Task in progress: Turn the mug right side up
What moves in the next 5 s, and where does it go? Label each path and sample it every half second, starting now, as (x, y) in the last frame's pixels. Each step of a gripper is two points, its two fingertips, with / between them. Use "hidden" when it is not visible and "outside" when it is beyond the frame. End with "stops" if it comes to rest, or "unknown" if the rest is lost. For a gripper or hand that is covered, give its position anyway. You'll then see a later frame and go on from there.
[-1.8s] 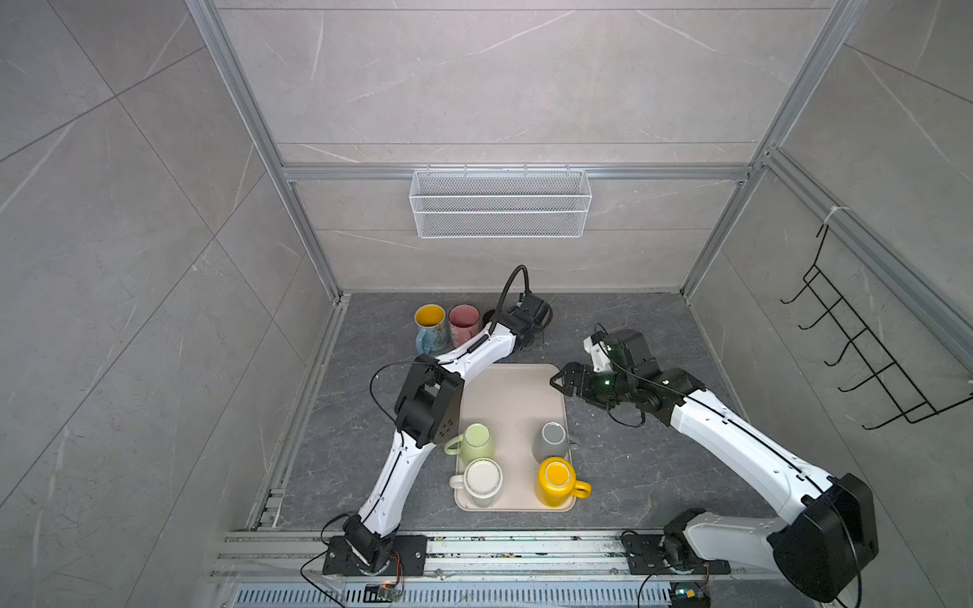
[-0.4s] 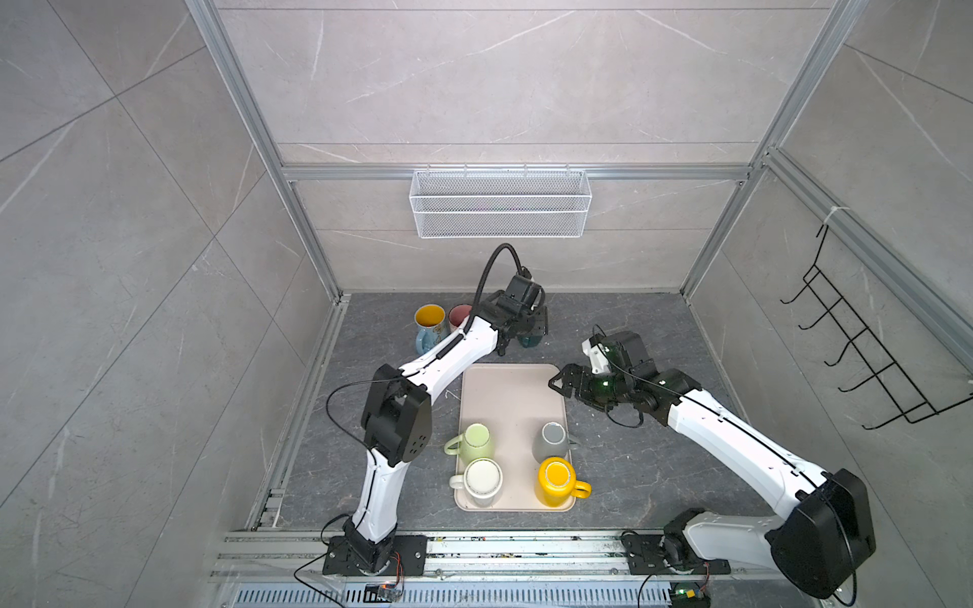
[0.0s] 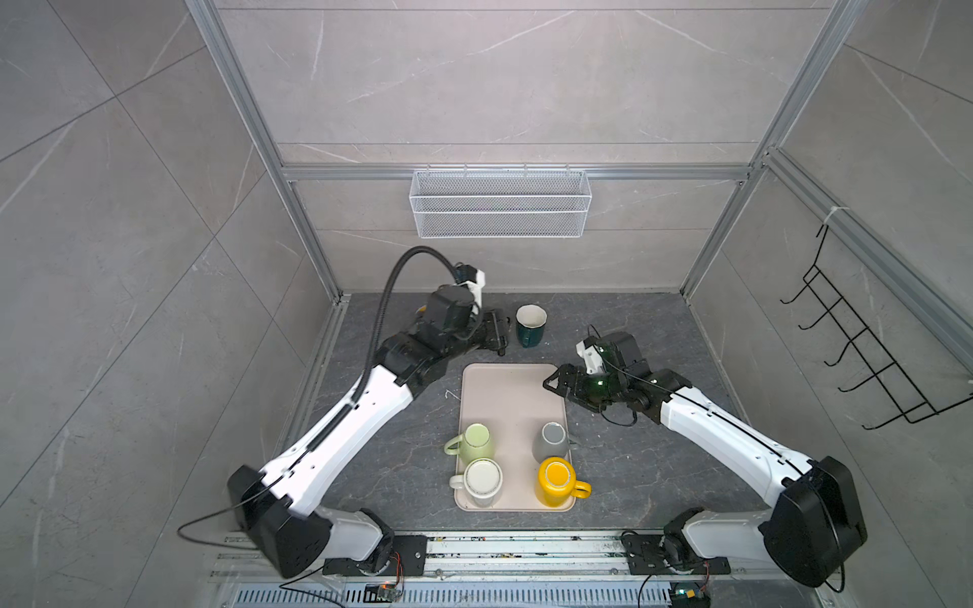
light green mug: (474, 442) (474, 442) (474, 442) (474, 442) (474, 442) (479, 441) (488, 437) (493, 408) (497, 392) (501, 380) (504, 379)
left gripper: (505, 318)/(506, 347) (439, 380)/(432, 415) (439, 406)/(435, 441) (449, 429)/(444, 453) (456, 434)/(452, 452) (463, 439)/(460, 448) (471, 429)/(469, 436) (478, 400)/(478, 406) (483, 381)/(483, 388) (489, 367)/(491, 374) (495, 374)/(500, 378)

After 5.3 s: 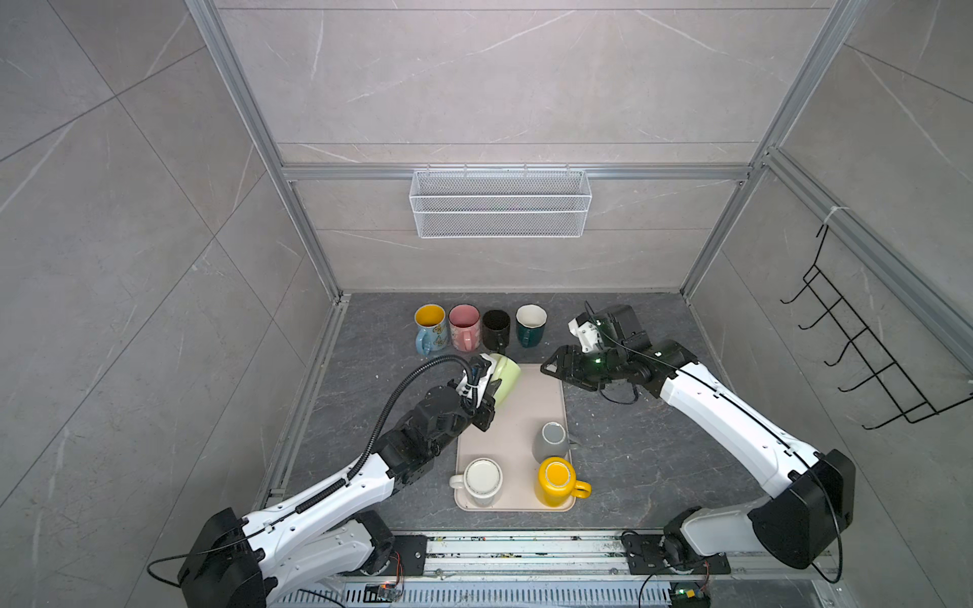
light green mug: (502, 377) (500, 362) (502, 344) (505, 340) (508, 338) (510, 338) (513, 339) (515, 339) (524, 337) (539, 335) (562, 333)
left gripper: (494, 378)/(500, 382) (503, 369)/(509, 372) (505, 357)/(512, 359) (511, 353)/(518, 356) (514, 351)/(521, 354) (515, 352)/(523, 355) (517, 353)/(525, 356) (517, 351)/(527, 354) (518, 349)/(534, 361) (509, 348)/(528, 365) (485, 347)/(503, 360)
right gripper: (540, 366)/(547, 375) (528, 351)/(541, 366) (532, 340)/(547, 361) (531, 339)/(546, 358) (528, 336)/(542, 351) (528, 340)/(539, 350) (528, 344)/(537, 351) (530, 344)/(538, 351) (538, 341)/(544, 348) (551, 339)/(556, 345) (570, 338)/(575, 343)

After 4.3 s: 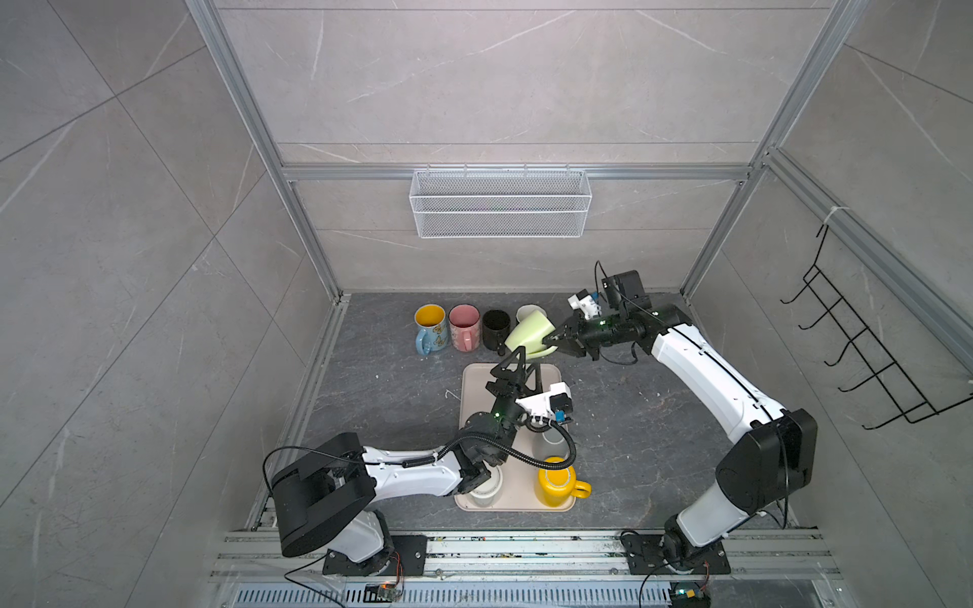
light green mug: (531, 336) (553, 334) (575, 332) (581, 331) (576, 329) (569, 327) stops
left gripper: (518, 348)/(538, 366) (494, 347)/(513, 362) (470, 347)/(487, 357) (453, 341)/(466, 354) (445, 334)/(452, 352) (447, 337)/(455, 355) (446, 337)/(454, 356) (445, 337)/(453, 357) (444, 337)/(452, 358) (444, 340)/(451, 361) (443, 344)/(448, 366)
right gripper: (543, 339)/(549, 345) (562, 338)/(568, 344) (582, 338)/(587, 343) (585, 336)/(590, 340) (576, 334)/(582, 337) (567, 335)/(573, 338) (561, 337)/(567, 340) (556, 337)/(566, 340) (550, 337)/(568, 340) stops

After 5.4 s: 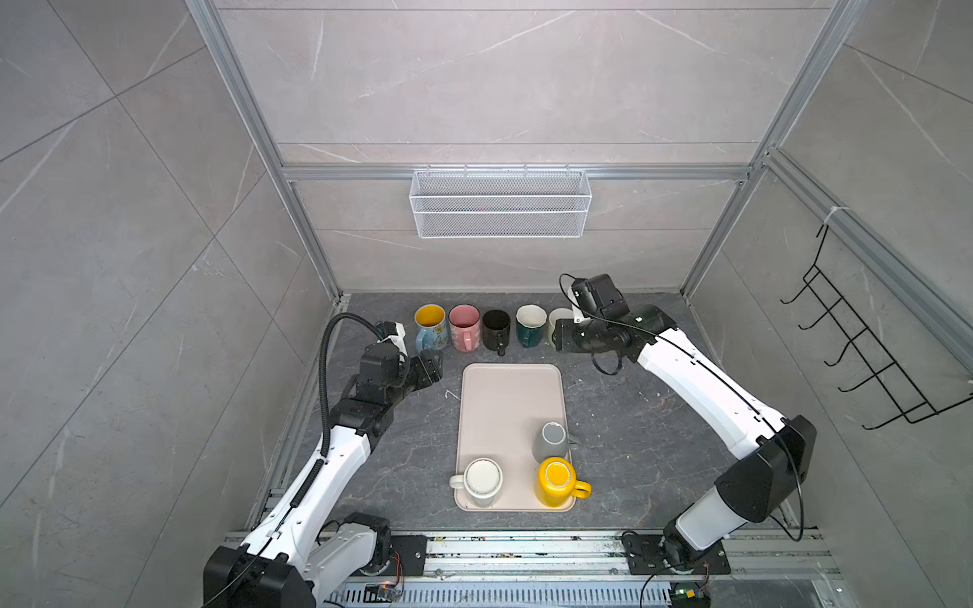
gray mug: (552, 441) (552, 441) (552, 441) (552, 441) (551, 440) (548, 439) (545, 437) (539, 407) (549, 386) (557, 378) (549, 373)
left gripper: (438, 354)/(441, 375) (436, 360)/(439, 380) (435, 362)/(436, 384) (433, 365)/(435, 386) (432, 365)/(435, 386) (431, 366)/(434, 387) (430, 366)/(433, 387) (430, 366)/(433, 388) (433, 358)/(436, 379) (441, 347)/(442, 370) (453, 338)/(453, 362)
right gripper: (552, 334)/(561, 350) (566, 407)/(587, 424) (569, 423)/(584, 442) (569, 428)/(582, 448) (565, 425)/(575, 444) (561, 422)/(568, 435) (557, 419)/(561, 427) (548, 389)/(552, 395) (542, 363)/(548, 369) (545, 358)/(550, 365) (534, 367)/(540, 373)

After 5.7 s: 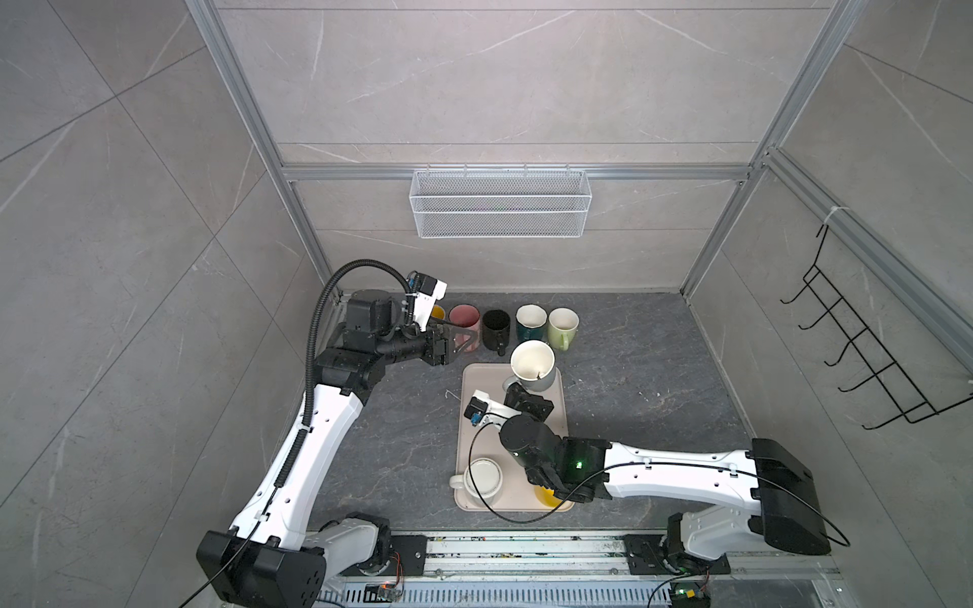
gray mug: (534, 366) (529, 364) (525, 364) (522, 367) (521, 369) (524, 370) (525, 365) (521, 360) (512, 358) (501, 349) (509, 344)
left gripper: (473, 327)/(470, 351) (482, 346)/(486, 368) (491, 363)/(508, 382) (496, 370)/(514, 389) (498, 376)/(516, 391) (504, 382)/(513, 390) (506, 379)/(512, 385) (505, 374)/(509, 380) (498, 371)/(503, 377) (489, 363)/(495, 367) (497, 356)/(503, 360)
right gripper: (514, 383)/(521, 386) (510, 382)/(517, 385) (507, 381)/(515, 384) (506, 387)/(514, 388) (505, 389)/(513, 391) (507, 389)/(515, 391) (508, 384)/(520, 389) (514, 382)/(535, 394) (537, 377)/(561, 396) (554, 371)/(577, 381) (566, 372)/(588, 374)

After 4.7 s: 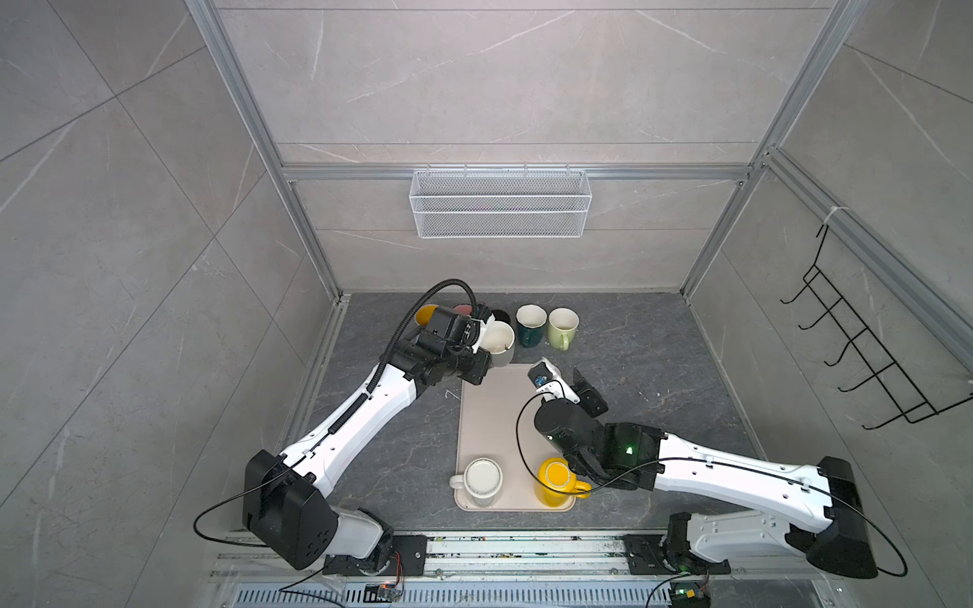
gray mug: (496, 344) (518, 344) (556, 352) (580, 364) (589, 365) (592, 364) stops
left gripper: (485, 357)/(491, 362) (505, 355)/(511, 359) (542, 361)/(548, 366) (566, 371)/(571, 376) (577, 372)/(581, 377) (580, 370)/(584, 375) (581, 368)/(586, 372) (582, 366)/(587, 371) (582, 364)/(587, 371) (582, 357)/(587, 374) (579, 351)/(574, 373)
right gripper: (558, 371)/(581, 372) (572, 373)/(592, 375) (591, 366)/(603, 374) (601, 364)/(612, 375) (604, 367)/(614, 377) (605, 367)/(615, 377) (605, 368)/(615, 377) (604, 368)/(614, 377) stops

